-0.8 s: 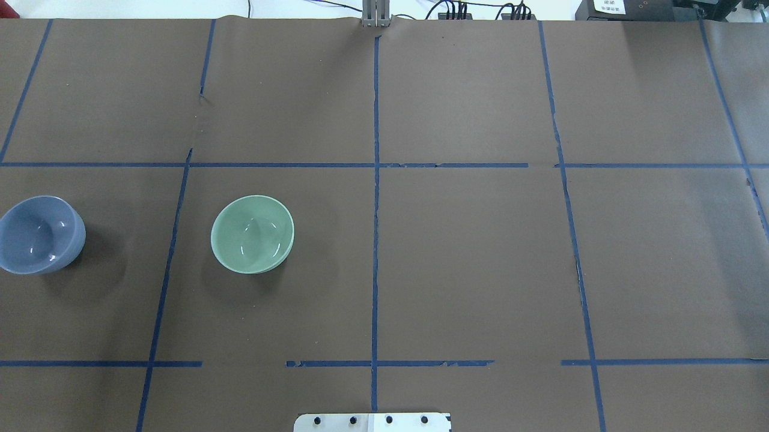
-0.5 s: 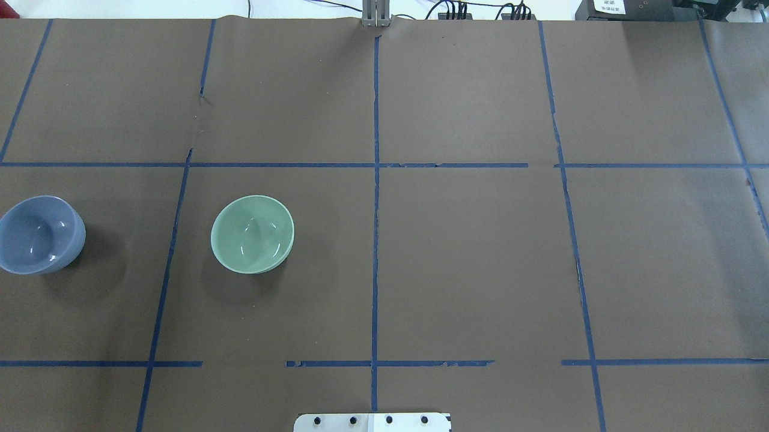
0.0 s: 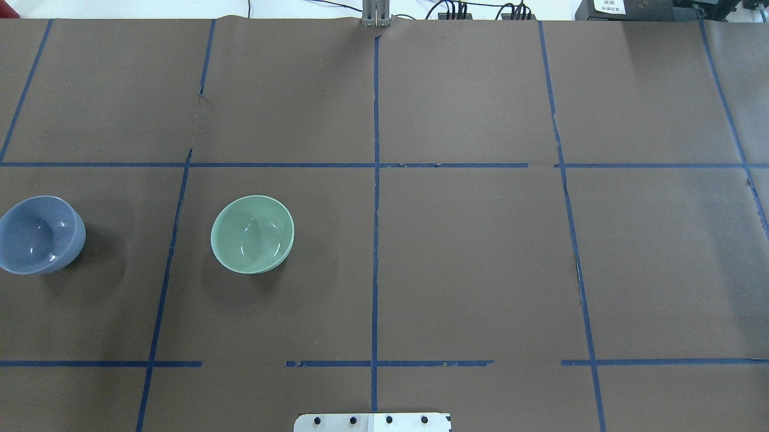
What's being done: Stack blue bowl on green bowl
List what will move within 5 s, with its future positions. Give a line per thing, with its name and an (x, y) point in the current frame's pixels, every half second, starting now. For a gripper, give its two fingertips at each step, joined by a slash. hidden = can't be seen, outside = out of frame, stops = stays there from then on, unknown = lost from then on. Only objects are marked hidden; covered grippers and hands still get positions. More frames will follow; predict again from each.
blue bowl: (41, 235) (41, 235) (41, 235) (41, 235) (41, 235) (42, 231) (49, 219) (62, 202) (74, 185) (137, 177) (223, 188)
robot's left gripper: outside outside outside outside outside outside outside (9, 224)/(11, 224) (15, 194)/(17, 194) (97, 189)/(99, 189) (176, 203)/(178, 202)

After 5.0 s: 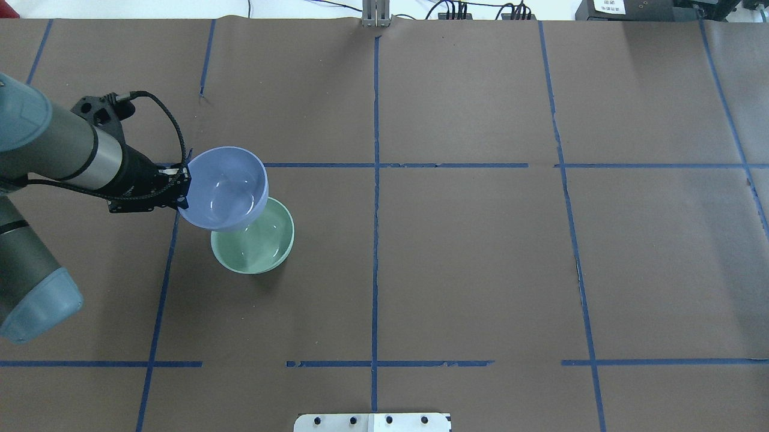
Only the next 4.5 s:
blue bowl: (223, 188) (234, 203) (244, 218) (251, 228) stops
robot's left gripper: (176, 203)/(178, 202) (200, 225)/(202, 224) (205, 239)/(207, 238) (206, 240)/(208, 239) (196, 243)/(217, 235) (136, 212)/(185, 196) outside/(8, 161) outside outside outside

